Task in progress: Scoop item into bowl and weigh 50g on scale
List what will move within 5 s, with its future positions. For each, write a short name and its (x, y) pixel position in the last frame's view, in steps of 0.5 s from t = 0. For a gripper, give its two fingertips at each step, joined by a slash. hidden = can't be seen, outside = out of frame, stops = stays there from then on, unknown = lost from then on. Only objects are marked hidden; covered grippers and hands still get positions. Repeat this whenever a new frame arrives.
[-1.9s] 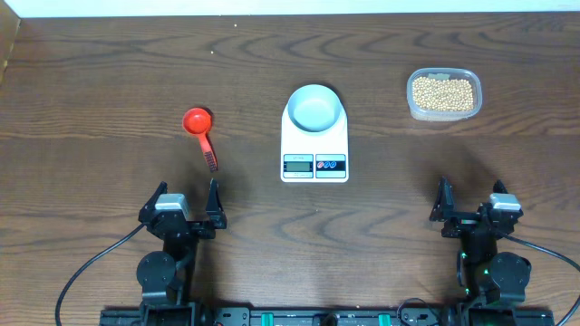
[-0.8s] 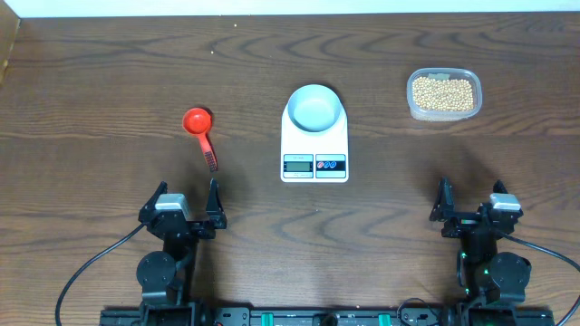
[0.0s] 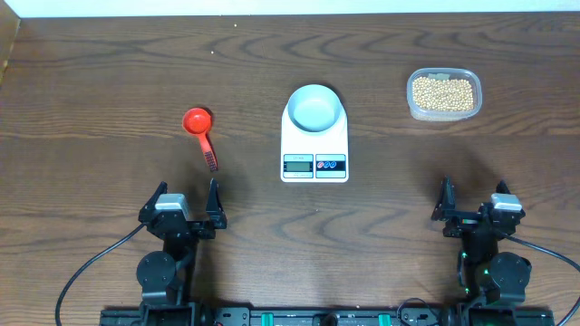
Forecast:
robot's left gripper: (168, 184)/(214, 183) (168, 184)/(214, 183) (166, 181)/(213, 179) (161, 153)/(209, 152) (165, 134)/(212, 131) (175, 141)/(220, 134) (177, 153)/(196, 142) (181, 129)/(192, 122) (191, 124)/(197, 120) (191, 122)/(193, 122) (182, 111)/(196, 105)
robot's right gripper: (445, 179)/(496, 183) (440, 180)/(491, 181) (434, 179)/(485, 175) (435, 156)/(486, 152) (430, 136)/(478, 135) (427, 123)/(475, 123) (426, 117)/(473, 117) (425, 120)/(472, 120) (425, 122)/(471, 122) (424, 123)/(471, 123) (422, 126)/(467, 127)

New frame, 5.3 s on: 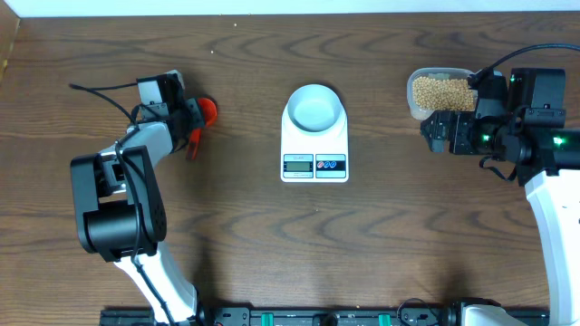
red measuring scoop: (200, 123) (198, 112) (196, 83) (236, 102) (245, 117) (252, 125) (257, 126) (261, 126) (286, 117) (312, 102) (334, 94)
robot's left gripper: (186, 112)/(200, 108) (192, 107)/(193, 107) (182, 79)/(182, 78) (228, 117)/(228, 115) (237, 138)/(237, 136) (241, 138)/(241, 137) (249, 140)/(249, 139) (250, 144)/(249, 133) (250, 139)/(252, 116) (246, 112)/(259, 97) (261, 96)/(276, 90)
robot's right gripper: (422, 126)/(467, 127) (422, 122)/(465, 124) (350, 87)/(378, 79) (280, 110)/(303, 101) (259, 128)/(281, 118) (260, 133)/(272, 129) (262, 132)/(269, 129) (265, 131)/(265, 131) (292, 122)/(292, 122) (316, 107)/(316, 107) (336, 97)/(336, 97)

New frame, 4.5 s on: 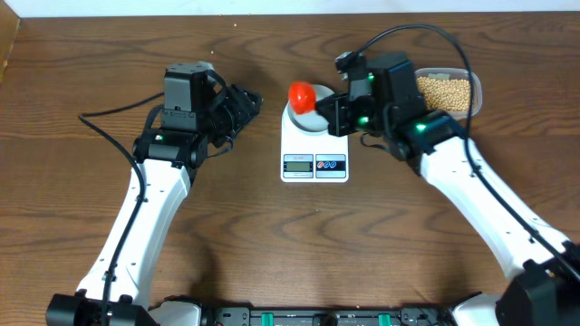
red measuring scoop: (313, 101) (336, 94) (383, 79) (405, 78) (418, 81) (418, 81) stops
robot's left gripper: (246, 111)/(259, 97) (262, 95)/(277, 89) (292, 125)/(309, 123) (321, 167)/(350, 172) (327, 170)/(354, 180) (324, 159)/(351, 171) (324, 162)/(351, 173) (324, 163)/(351, 175) (323, 165)/(350, 176) (325, 160)/(353, 172) (326, 155)/(355, 168)
robot's right gripper: (318, 105)/(318, 105) (337, 97)/(337, 97) (388, 86)/(388, 86) (423, 88)/(423, 88) stops

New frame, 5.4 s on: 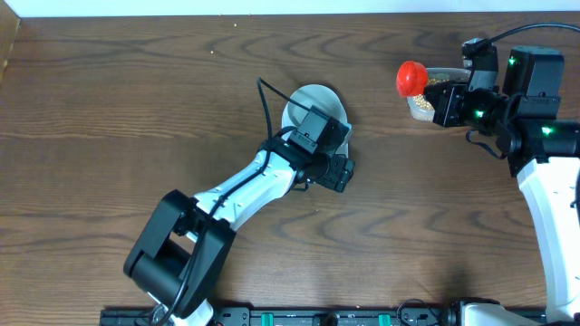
robot's left gripper: (324, 164)/(351, 176) (324, 164)/(352, 176) (326, 165)/(353, 176) (325, 165)/(353, 176) (325, 165)/(352, 177) (321, 163)/(349, 175) (321, 163)/(348, 175) (325, 142)/(357, 156) (288, 144)/(330, 162) (276, 143)/(314, 167) (266, 143)/(306, 163)

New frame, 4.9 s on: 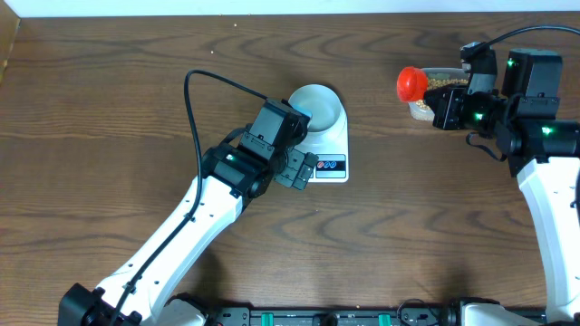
red measuring scoop: (422, 88) (423, 89) (423, 90) (426, 88) (434, 82) (442, 76) (469, 76) (482, 87) (469, 92) (456, 93) (469, 91)
robot's right gripper: (425, 96)/(425, 96) (426, 96)/(426, 96) (426, 98)/(426, 98) (426, 98)/(426, 98) (426, 98)/(426, 98) (433, 95)/(433, 95) (474, 79)/(474, 79) (483, 89)/(483, 89) (469, 94)/(469, 94) (455, 98)/(455, 98) (477, 96)/(477, 96)

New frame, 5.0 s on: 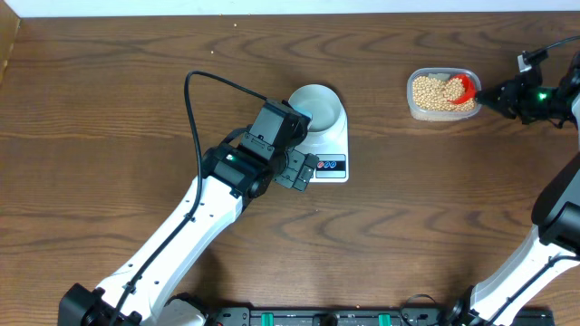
red measuring scoop: (469, 91) (474, 85) (469, 73) (429, 70) (367, 86) (342, 101) (329, 108) (329, 104) (331, 100) stops
robot's right gripper: (477, 96)/(477, 96) (487, 92)/(487, 92) (485, 81)/(485, 81) (441, 78)/(441, 78) (385, 90)/(385, 90) (356, 103)/(356, 103) (339, 110)/(339, 110) (340, 105)/(340, 105) (338, 103)/(338, 103) stops

